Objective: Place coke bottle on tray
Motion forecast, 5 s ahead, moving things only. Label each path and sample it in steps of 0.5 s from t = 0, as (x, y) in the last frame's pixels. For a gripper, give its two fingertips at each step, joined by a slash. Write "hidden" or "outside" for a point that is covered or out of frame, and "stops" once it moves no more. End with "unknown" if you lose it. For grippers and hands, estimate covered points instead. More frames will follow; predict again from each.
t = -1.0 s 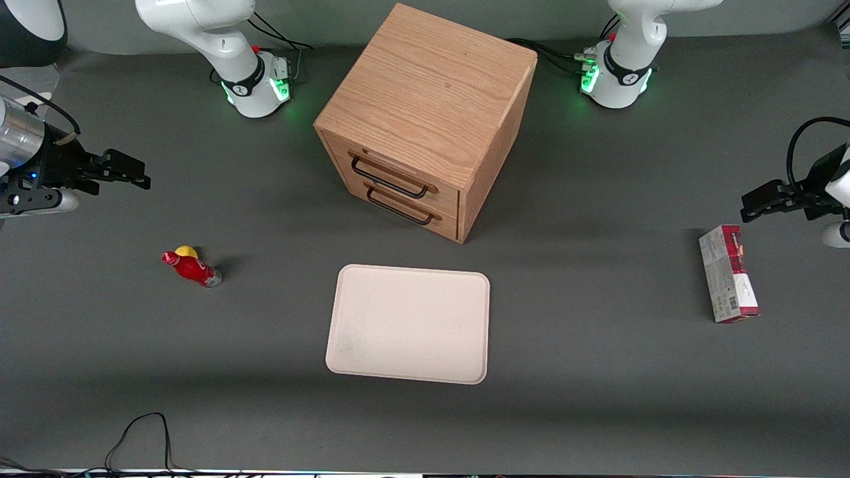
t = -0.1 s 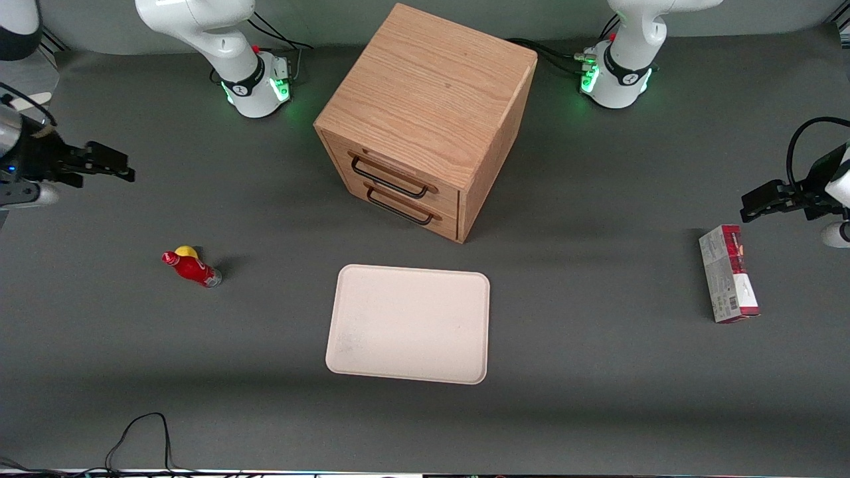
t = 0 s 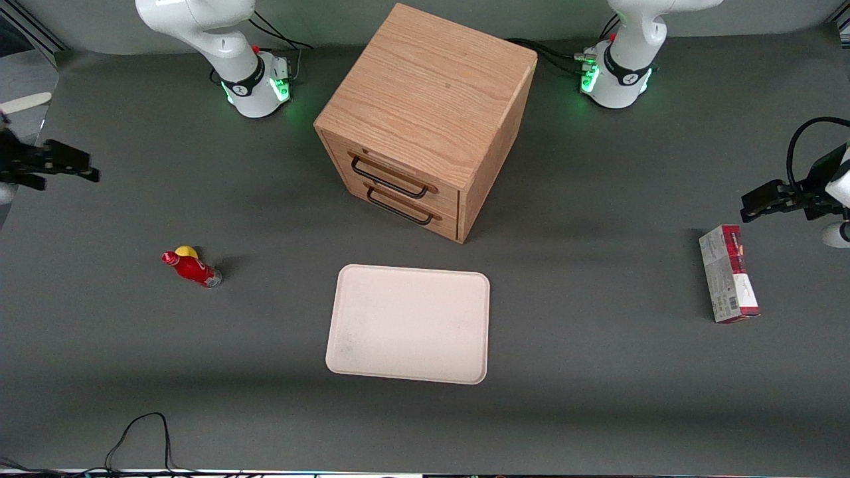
red coke bottle: (193, 270) (193, 270) (193, 270) (193, 270) (193, 270) (193, 270) (193, 270) (171, 253) (148, 236) (156, 240) (237, 293)
gripper: (51, 185)/(101, 178) (29, 202)/(80, 194) (60, 224)/(108, 216) (133, 259)/(173, 253) (150, 260)/(188, 255) (152, 260)/(188, 255) (167, 260)/(179, 258) (163, 251)/(176, 250) (100, 207)/(117, 206) (98, 221)/(115, 220) (196, 279)/(211, 282)

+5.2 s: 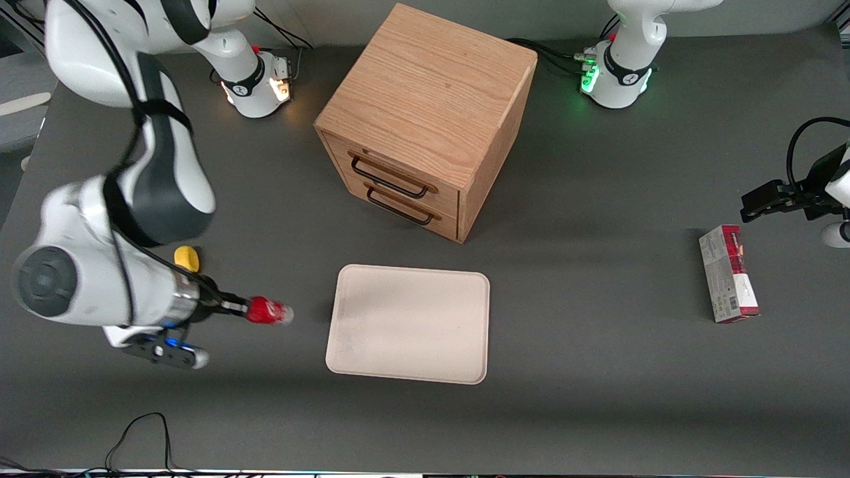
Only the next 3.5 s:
red coke bottle: (264, 311) (321, 340) (336, 349) stops
gripper: (231, 300)/(245, 303) (304, 332)/(317, 336) (315, 337)/(328, 340) (309, 336)/(338, 343) (286, 323)/(327, 333) (175, 273)/(220, 273) (140, 203)/(185, 198) (122, 196)/(168, 189)

